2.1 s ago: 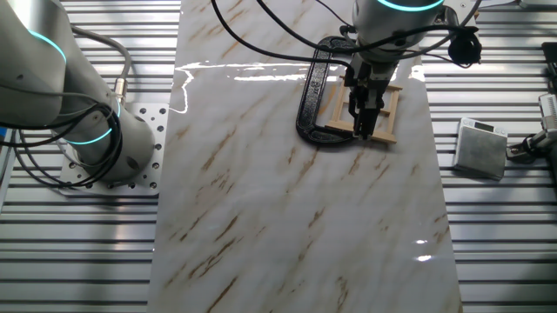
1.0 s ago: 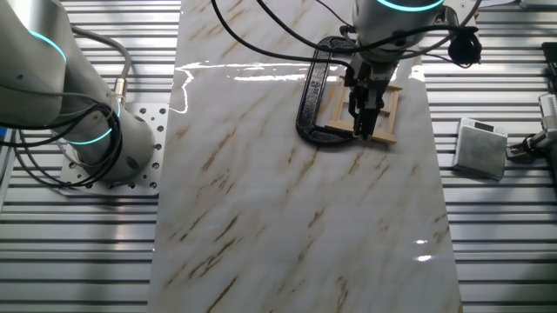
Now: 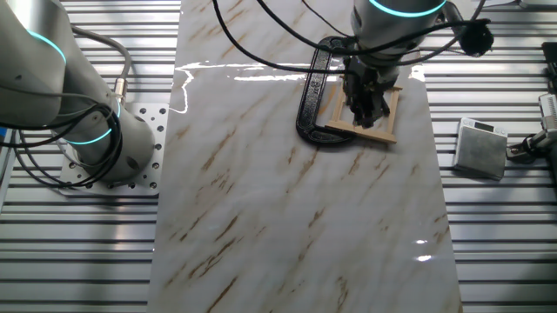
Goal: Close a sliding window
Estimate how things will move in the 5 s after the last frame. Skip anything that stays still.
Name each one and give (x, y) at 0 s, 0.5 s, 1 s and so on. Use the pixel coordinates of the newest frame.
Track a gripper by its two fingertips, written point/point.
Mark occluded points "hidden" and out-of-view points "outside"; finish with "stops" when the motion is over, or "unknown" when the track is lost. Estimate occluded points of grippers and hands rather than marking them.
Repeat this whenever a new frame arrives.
gripper: (349, 100)/(359, 125) (354, 112)/(355, 115) (354, 114)/(354, 114) (354, 113)/(354, 113) (371, 91)/(371, 91) (378, 68)/(378, 68) (377, 65)/(377, 65) (378, 65)/(378, 65) (379, 67)/(379, 67) (386, 79)/(386, 79) (386, 85)/(386, 85)

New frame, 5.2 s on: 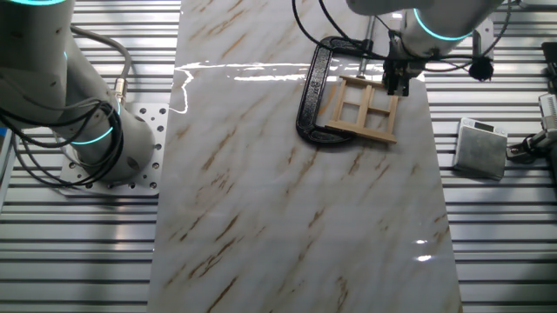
gripper: (385, 85)/(385, 85) (384, 83)/(383, 88) (384, 73)/(384, 96) (387, 66)/(385, 99) (388, 66)/(384, 98) (389, 66)/(383, 98) (388, 66)/(383, 99) (388, 66)/(383, 99) (385, 68)/(380, 100) stops

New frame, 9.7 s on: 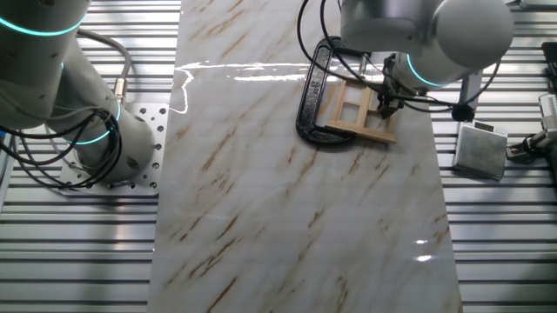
gripper: (385, 76)/(380, 108) (382, 82)/(377, 112) (379, 88)/(375, 112) (379, 84)/(375, 109) (384, 71)/(379, 104) (389, 64)/(384, 97) (392, 60)/(386, 93) (392, 59)/(386, 91) (390, 62)/(385, 91) (388, 65)/(383, 89) (386, 65)/(381, 91)

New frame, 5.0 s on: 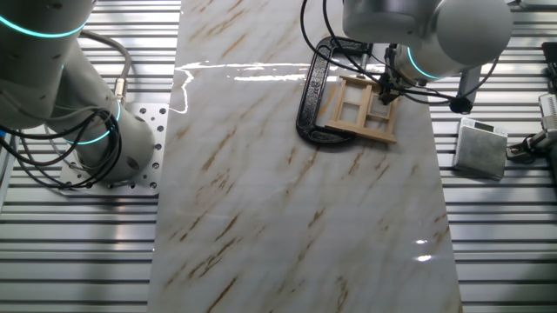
wooden sliding window sash: (379, 106) (379, 106) (379, 106) (379, 107) (379, 110) (379, 113) (378, 116) stops
gripper: (386, 65)/(381, 91) (387, 61)/(381, 93) (387, 60)/(381, 92) (387, 61)/(381, 93) (386, 64)/(380, 96) (383, 68)/(377, 100) (381, 73)/(376, 106) (381, 73)/(375, 106) (387, 56)/(379, 89) (383, 50)/(381, 84) (378, 56)/(384, 80)

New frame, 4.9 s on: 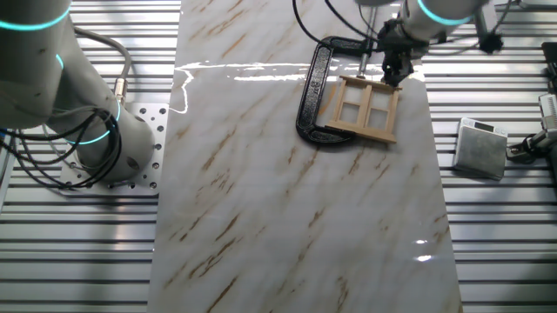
gripper: (378, 53)/(384, 82) (373, 58)/(383, 81) (373, 59)/(383, 80) (376, 80)/(379, 85) (388, 115)/(388, 115) (396, 130)/(396, 130) (395, 129)/(395, 129) (396, 148)/(396, 148) (398, 184)/(398, 184) (394, 195)/(394, 195) (394, 197)/(394, 197)

